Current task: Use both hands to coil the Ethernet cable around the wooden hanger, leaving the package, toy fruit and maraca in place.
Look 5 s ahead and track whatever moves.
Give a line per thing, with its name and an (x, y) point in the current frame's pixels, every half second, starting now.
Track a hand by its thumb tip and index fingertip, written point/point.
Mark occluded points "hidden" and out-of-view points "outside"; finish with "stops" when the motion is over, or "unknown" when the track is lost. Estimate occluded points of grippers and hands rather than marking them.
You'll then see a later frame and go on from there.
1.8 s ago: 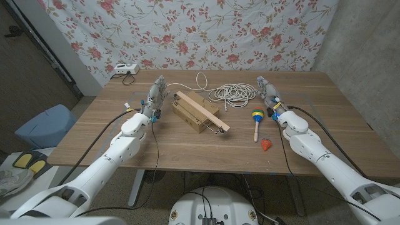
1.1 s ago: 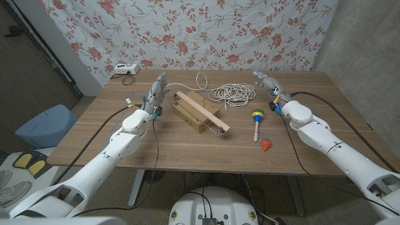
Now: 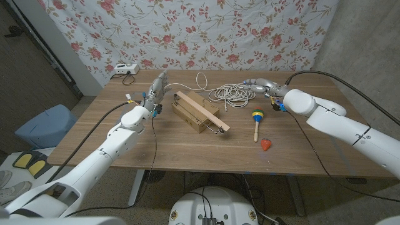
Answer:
right robot hand: (239, 88)/(243, 82) (237, 96)/(240, 89) (232, 103)/(238, 95) (228, 109)/(235, 99) (224, 114)/(232, 103) (219, 118)/(229, 106) (215, 121)/(226, 112) (212, 123)/(223, 116) (218, 121)/(223, 113) (224, 119)/(223, 110) (227, 114)/(229, 104)

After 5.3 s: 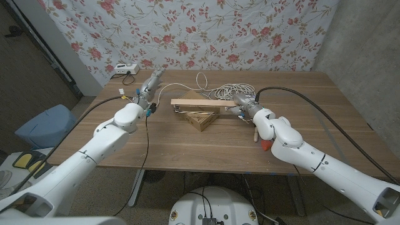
wooden clip hanger: (206, 105) (211, 95) (215, 86) (219, 82) (221, 80) (224, 78) stops
left robot hand: (162, 84)/(164, 69) (162, 84)/(160, 74) (162, 84)/(156, 80) (162, 89)/(152, 85) (162, 96)/(148, 91) (162, 102)/(144, 97) (159, 105)/(144, 99) (154, 109)/(141, 103) (151, 111)/(141, 107) (150, 112)/(143, 110) (151, 110)/(146, 110)
right robot hand: (227, 110)/(234, 99) (234, 104)/(238, 92) (241, 98)/(241, 86) (244, 95)/(244, 83) (246, 94)/(247, 82) (249, 92)/(251, 80) (250, 92)/(252, 79) stops

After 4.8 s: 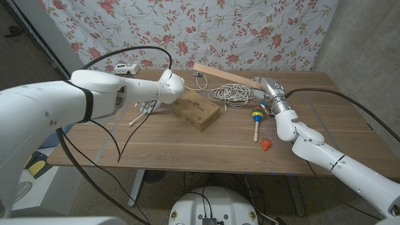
wooden clip hanger: (227, 77) (227, 77) (227, 76) (227, 75) (225, 74) (220, 78) (215, 79) (211, 77) (211, 68) (219, 59) (228, 54)
white Ethernet cable: (224, 94) (224, 93) (225, 92) (227, 91) (228, 91) (229, 90) (229, 89) stops
brown cardboard package: (196, 111) (196, 111) (200, 111) (205, 111) stops
left robot hand: (149, 112)/(144, 112) (153, 107)/(149, 105) (162, 97)/(158, 95) (174, 78)/(171, 76) (178, 59)/(176, 64) (185, 40)/(182, 49) (197, 32)/(194, 43) (209, 26)/(206, 39) (221, 23)/(218, 36) (226, 27)/(223, 40) (228, 33)/(224, 44)
right robot hand: (252, 91)/(254, 78) (253, 90)/(254, 77) (253, 89)/(254, 77) (253, 88)/(253, 75) (252, 86)/(252, 73) (246, 88)/(246, 76) (240, 87)/(241, 75) (234, 86)/(236, 73) (234, 77)/(238, 67) (239, 71)/(243, 61) (246, 67)/(251, 58)

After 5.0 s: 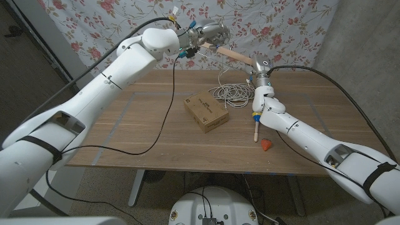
wooden clip hanger: (228, 54) (236, 42) (245, 33) (250, 26) (242, 31) (232, 38) (219, 53) (211, 66) (204, 76) (202, 81) (202, 77)
left robot hand: (228, 33)/(224, 44) (229, 44)/(225, 54) (223, 58)/(219, 67) (207, 76)/(204, 86) (194, 73)/(193, 83) (182, 65)/(184, 75) (179, 50)/(181, 59) (185, 37)/(185, 47) (190, 25)/(192, 35) (198, 18)/(202, 28) (206, 26)/(205, 36)
right robot hand: (246, 67)/(251, 58) (254, 62)/(262, 54) (262, 59)/(271, 51) (265, 56)/(274, 47) (261, 58)/(269, 48) (255, 62)/(261, 50) (247, 69)/(252, 57) (240, 76)/(245, 63) (233, 82)/(238, 69) (228, 84)/(232, 73) (228, 82)/(233, 71)

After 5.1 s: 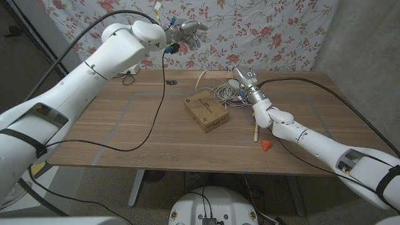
wooden clip hanger: (202, 76) (204, 73) (206, 73) (208, 69) (210, 61) stops
left robot hand: (208, 28)/(205, 39) (194, 40)/(191, 58) (186, 41)/(184, 62) (182, 42)/(180, 62) (187, 57)/(186, 72) (191, 65)/(193, 78) (196, 67)/(200, 80) (200, 68)/(208, 82) (204, 71)/(213, 82) (208, 74)/(216, 81) (208, 72)/(210, 76)
right robot hand: (229, 81)/(233, 70) (231, 79)/(236, 67) (232, 78)/(237, 66) (234, 76)/(239, 64) (237, 72)/(242, 60) stops

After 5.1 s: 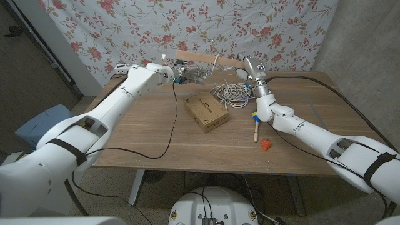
left robot hand: (208, 72)/(209, 76) (196, 63)/(196, 70) (189, 52)/(187, 61) (193, 49)/(189, 53) (190, 74)/(188, 58) (191, 80)/(198, 63) (198, 84)/(208, 70) (206, 86)/(212, 79) (204, 82)/(210, 79) (197, 71)/(203, 71) (191, 59)/(193, 61)

